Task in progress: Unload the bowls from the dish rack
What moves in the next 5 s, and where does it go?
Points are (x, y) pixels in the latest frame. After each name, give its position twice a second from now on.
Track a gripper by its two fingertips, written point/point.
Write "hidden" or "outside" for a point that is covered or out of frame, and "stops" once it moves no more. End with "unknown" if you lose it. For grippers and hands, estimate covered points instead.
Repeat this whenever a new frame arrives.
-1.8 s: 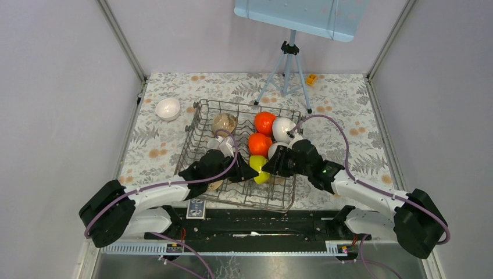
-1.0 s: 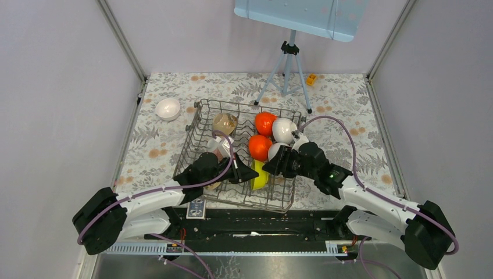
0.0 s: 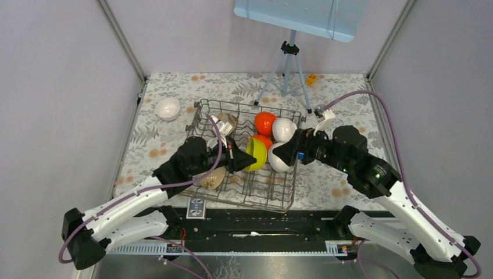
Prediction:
lime green bowl: (257, 154) (244, 142) (247, 152) (250, 159) (251, 160) (253, 160) (264, 160) (269, 159) (267, 159) stops
robot's left gripper: (256, 158)/(256, 158) (245, 156)/(245, 156) (247, 169)/(247, 169) (246, 177)/(246, 177) (246, 177)/(246, 177) (249, 176)/(249, 178) (244, 149)/(251, 177) (244, 144)/(266, 151) (242, 156)/(256, 153) (248, 158)/(252, 157) (250, 158)/(250, 158)
robot's right gripper: (274, 150)/(290, 144) (277, 143)/(296, 137) (268, 135)/(283, 129) (259, 149)/(271, 141) (260, 153)/(267, 148) (265, 152)/(265, 152) (278, 153)/(278, 153) (283, 153)/(283, 153) (281, 156)/(281, 156) stops

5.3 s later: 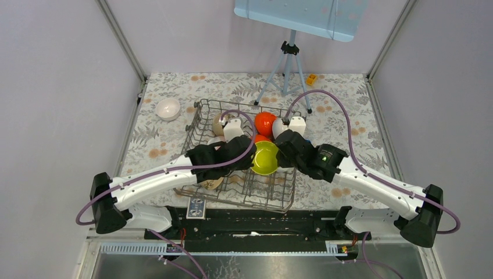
lime green bowl: (264, 158) (260, 156) (224, 124) (173, 108) (153, 120) (153, 128) (156, 132) stops
robot's left gripper: (249, 157)/(249, 157) (246, 154)/(246, 154) (208, 119)/(208, 119) (158, 117)/(158, 117) (143, 133)/(143, 133) (147, 139)/(147, 139) (149, 143)/(149, 143) (151, 144)/(151, 144) (149, 149)/(153, 138) (151, 126)/(162, 106) (214, 128)/(235, 124)
robot's right gripper: (278, 156)/(278, 156) (261, 155)/(282, 153) (280, 152)/(300, 143) (275, 169)/(293, 160) (283, 172)/(300, 164) (284, 173)/(301, 165) (284, 172)/(302, 164) (284, 173)/(302, 165) (285, 173)/(303, 166) (283, 174)/(301, 167) (277, 168)/(297, 162)

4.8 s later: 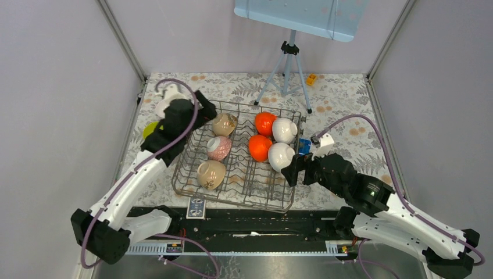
robot's left gripper: (194, 116)/(214, 105) (214, 146)/(235, 145) (230, 159)/(248, 158) (260, 165)/(273, 160) (264, 162)/(275, 155) (265, 163)/(276, 157) (269, 162)/(278, 158) (271, 161)/(278, 158) (272, 160)/(278, 158) (276, 160)/(282, 159) (278, 160)/(283, 159)
robot's right gripper: (282, 170)/(301, 163) (273, 170)/(292, 164) (280, 159)/(298, 159) (286, 153)/(299, 154) (284, 151)/(293, 152) stops

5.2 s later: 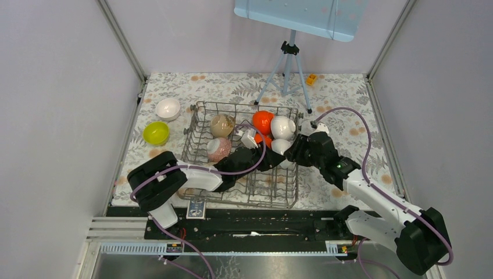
robot's right gripper: (285, 153)/(293, 155) (286, 151)/(294, 154) (285, 151)/(295, 154) (283, 146)/(300, 151) (287, 144)/(304, 149) (289, 147)/(306, 151) (293, 155)/(304, 158) (290, 169)/(299, 171) (291, 179)/(296, 180) (294, 177)/(294, 177) (295, 176)/(295, 176)

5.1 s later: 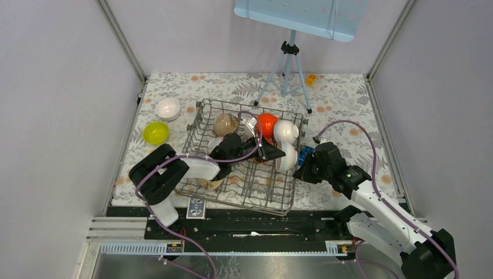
white bowl: (287, 156) (287, 156) (286, 155) (286, 152) (275, 149) (260, 150) (248, 154) (247, 167) (249, 175) stops
robot's left gripper: (285, 153)/(285, 153) (284, 152)/(284, 152) (284, 151)/(284, 151) (284, 148)/(284, 148) (276, 148)/(276, 148) (267, 151)/(267, 151) (252, 175)/(252, 175) (245, 187)/(245, 187) (242, 197)/(242, 197) stops
robot's right gripper: (295, 175)/(295, 175) (294, 175)/(297, 175) (294, 176)/(300, 178) (290, 171)/(303, 174) (297, 149)/(311, 150) (292, 142)/(307, 144) (286, 131)/(302, 130) (263, 145)/(277, 137) (256, 160)/(267, 151) (260, 166)/(267, 160) (260, 168)/(262, 166)

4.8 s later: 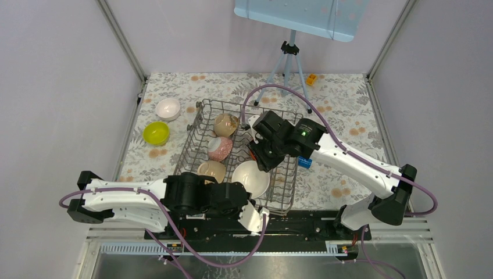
white bowl: (250, 179) (253, 178) (264, 167) (270, 159) (272, 156) (272, 155) (271, 158) (269, 161) (268, 161) (275, 157) (305, 130)
robot's left gripper: (244, 198)/(244, 198) (246, 192)/(245, 198) (235, 161)/(244, 189) (231, 148)/(257, 152) (238, 156)/(261, 150) (246, 158)/(256, 157) (253, 156)/(254, 156) (252, 160)/(253, 160) (252, 159)/(252, 159) (242, 158)/(264, 155) (218, 157)/(240, 153)
robot's right gripper: (260, 168)/(265, 164) (262, 169)/(263, 167) (276, 157)/(277, 156) (287, 153)/(288, 152) (289, 152)/(290, 152) (287, 153)/(288, 153) (285, 155)/(286, 155) (279, 156)/(289, 155) (281, 155)/(286, 154) (288, 156)/(288, 156) (329, 133)/(329, 133)

